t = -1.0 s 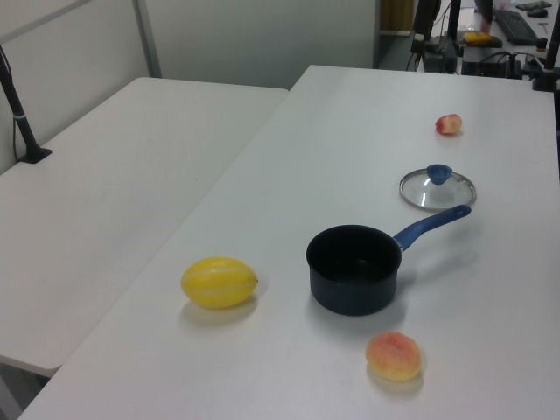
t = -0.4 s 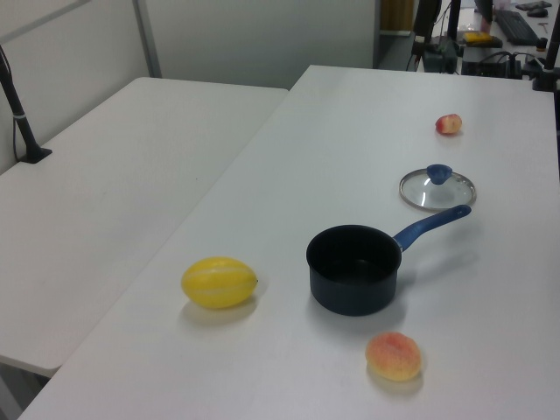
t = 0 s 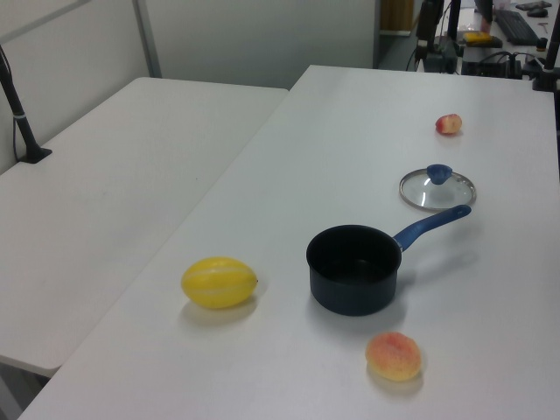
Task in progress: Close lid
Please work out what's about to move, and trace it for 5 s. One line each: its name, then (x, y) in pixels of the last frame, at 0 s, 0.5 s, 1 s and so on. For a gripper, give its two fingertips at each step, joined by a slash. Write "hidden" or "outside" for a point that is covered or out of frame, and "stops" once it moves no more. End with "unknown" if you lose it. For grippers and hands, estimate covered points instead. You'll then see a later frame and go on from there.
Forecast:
glass lid with blue knob: (437, 188) (437, 188) (437, 188) (437, 188) (437, 188) (437, 188) (438, 187) (438, 183) (422, 160) (405, 154) (387, 191)
gripper: (426, 45)/(419, 59) (438, 80)/(432, 96) (454, 120)/(449, 139) (447, 151)/(444, 172) (441, 154)/(438, 177) (439, 161)/(437, 183) (439, 173)/(438, 188) (439, 169)/(438, 184) (423, 144)/(422, 158) (406, 136)/(403, 150) (388, 171)/(386, 187)

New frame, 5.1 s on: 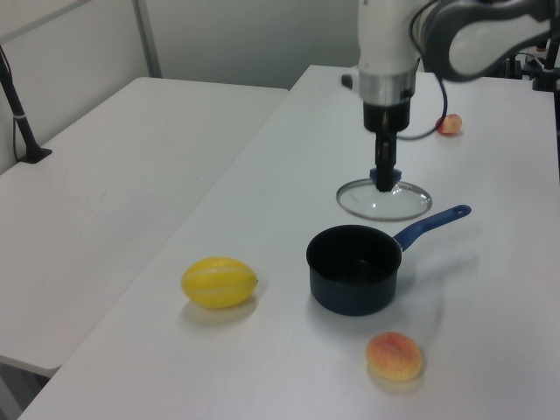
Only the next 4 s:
glass lid with blue knob: (384, 197) (370, 223) (364, 236) (356, 246) (355, 251) stops
gripper: (385, 177)/(384, 193) (368, 201)/(371, 221) (360, 213)/(366, 235) (352, 223)/(358, 245) (350, 229)/(357, 251) (350, 229)/(357, 252) (350, 202)/(357, 236) (402, 123)/(400, 150) (435, 66)/(421, 81)

